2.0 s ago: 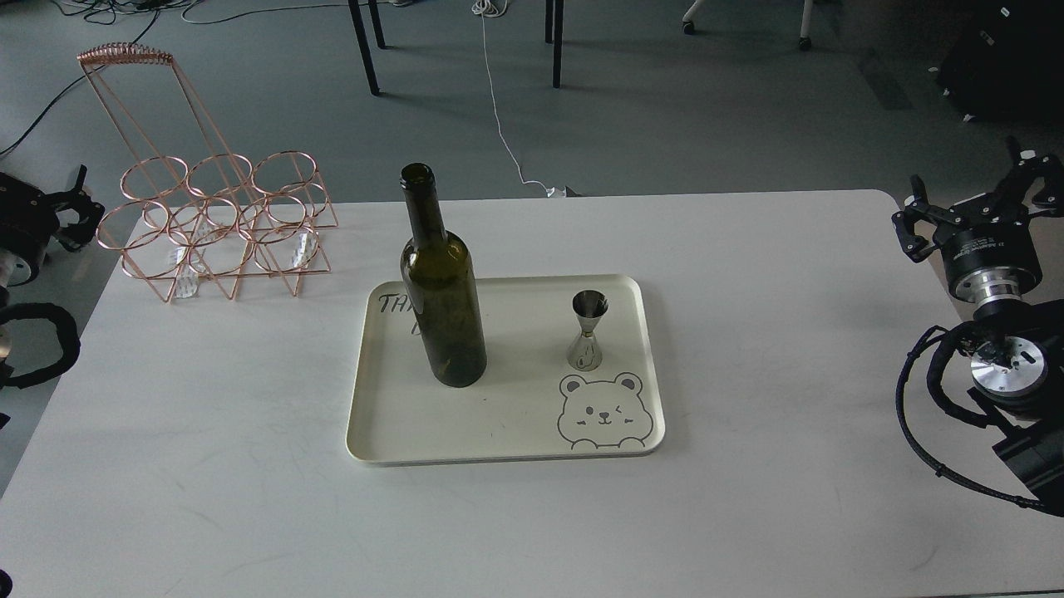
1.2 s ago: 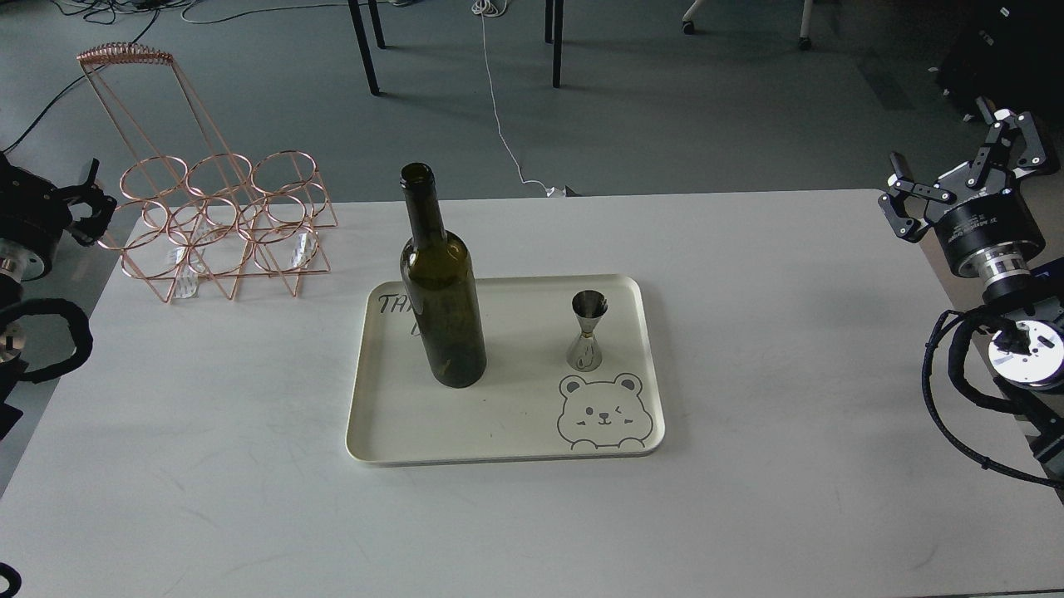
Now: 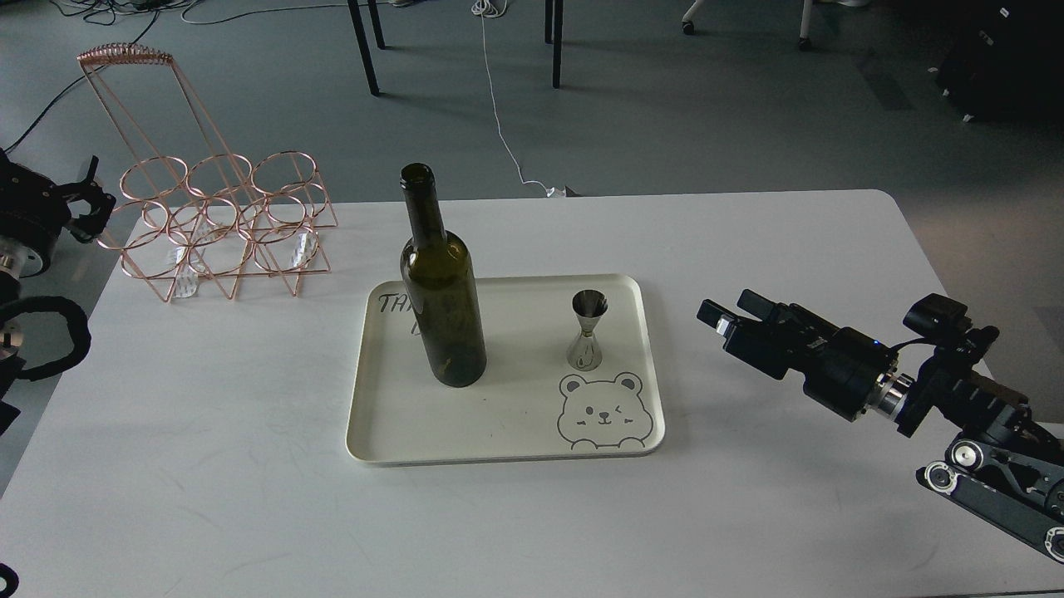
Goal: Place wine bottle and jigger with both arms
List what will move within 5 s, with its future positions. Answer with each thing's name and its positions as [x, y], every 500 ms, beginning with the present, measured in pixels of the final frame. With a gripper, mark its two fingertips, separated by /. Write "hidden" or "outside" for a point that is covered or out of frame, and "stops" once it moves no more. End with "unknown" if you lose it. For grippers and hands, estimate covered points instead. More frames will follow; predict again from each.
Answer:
steel jigger: [587, 329] [587, 329] [587, 329] [587, 329] [587, 330] [585, 331] [586, 324] [670, 271] [813, 276] [841, 300] [839, 314]
robot's left gripper: [1, 115]/[91, 160] [7, 121]/[97, 165] outside/[89, 163] [2, 121]/[93, 165] outside/[91, 161] outside/[86, 159] outside/[84, 156] outside/[73, 152] stops
robot's right gripper: [694, 320]/[731, 308] [625, 344]/[662, 312] [568, 349]/[600, 313] [560, 338]/[584, 311] [554, 340]/[570, 323] [562, 330]/[565, 326] [553, 320]/[556, 316] [667, 217]/[670, 214] [796, 256]/[799, 255] [822, 274]/[827, 273] [816, 289]/[828, 287]

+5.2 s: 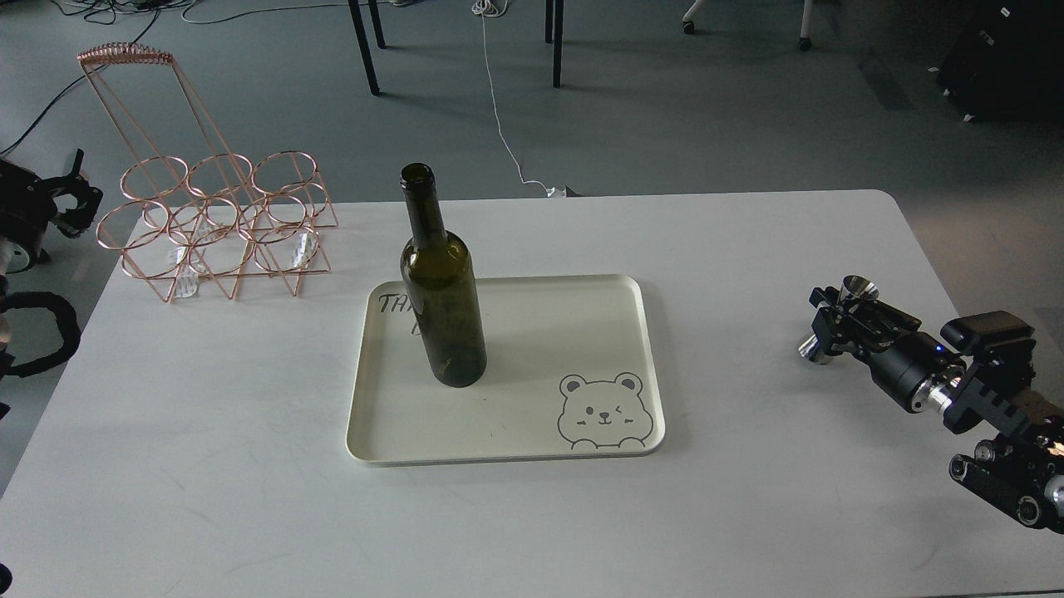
robot's left gripper: outside/[74, 153] outside/[74, 153] outside/[63, 149] outside/[53, 148] outside/[21, 94] outside [328, 62]/[289, 81] [395, 207]/[342, 173] [460, 241]/[411, 199] [471, 223]/[439, 198] [459, 226]/[429, 204]
robot's right gripper: [811, 298]/[825, 296] [791, 313]/[825, 308] [790, 331]/[831, 322] [816, 282]/[860, 272] [871, 80]/[916, 93] outside/[938, 49] outside/[946, 52] outside/[979, 27] outside/[983, 24] stops

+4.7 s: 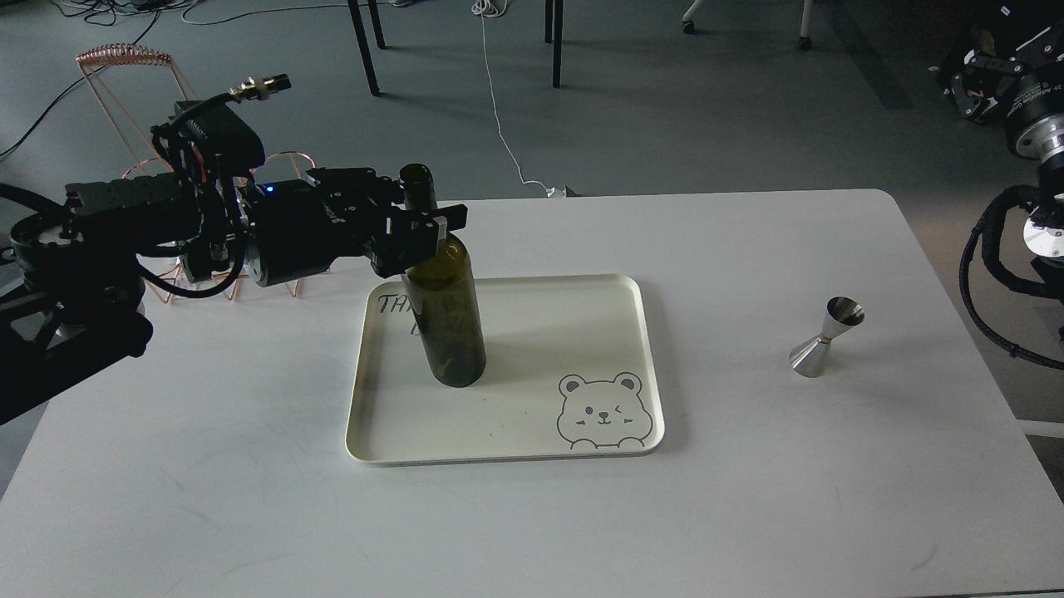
dark green wine bottle: [442, 291] [442, 291] [442, 291] [447, 297] [424, 248] [337, 197] [249, 147] [215, 124] [213, 126] [214, 113] [221, 124]
robot's left gripper: [463, 222]/[431, 198] [452, 225]/[427, 207] [450, 217]/[429, 202] [444, 214]/[436, 207] [406, 150]/[399, 144] [250, 26]/[241, 23] [169, 8]/[160, 7] outside outside outside outside

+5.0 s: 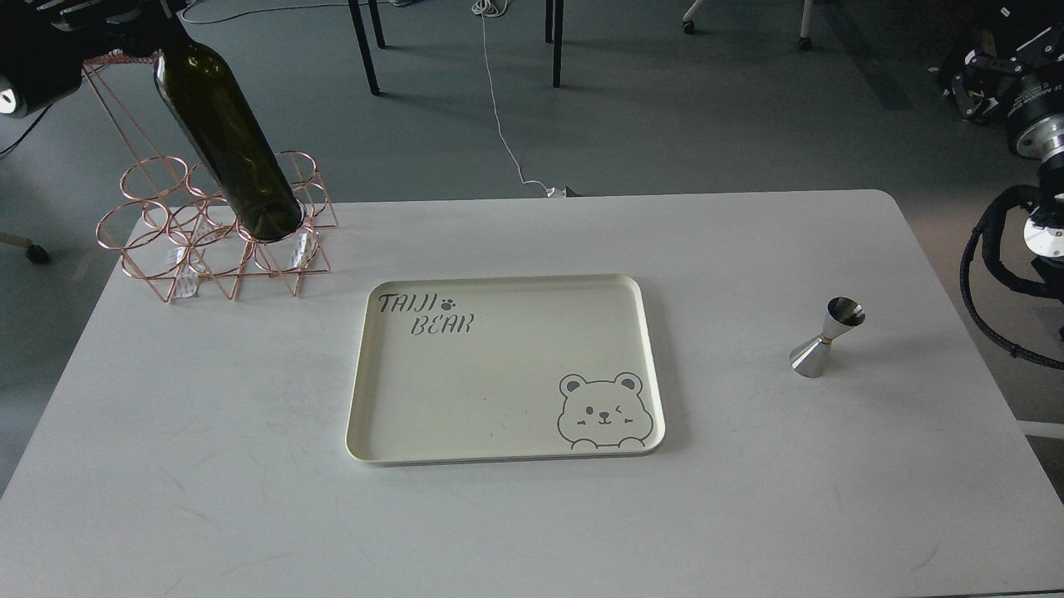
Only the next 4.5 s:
dark green wine bottle: [221, 125] [236, 146] [254, 176] [253, 171] [256, 182] [259, 193] stops
robot's left gripper: outside [212, 44]/[200, 42] [246, 91]/[198, 84] [243, 79]/[188, 73] [232, 83]/[212, 81] [243, 87]/[192, 82] outside/[121, 14] outside outside outside
robot's right gripper: outside/[986, 24] outside/[986, 23] outside/[987, 23] outside/[987, 24] outside/[987, 24] outside/[987, 24] outside/[995, 22] outside/[1022, 18] outside/[993, 86] outside/[976, 154]

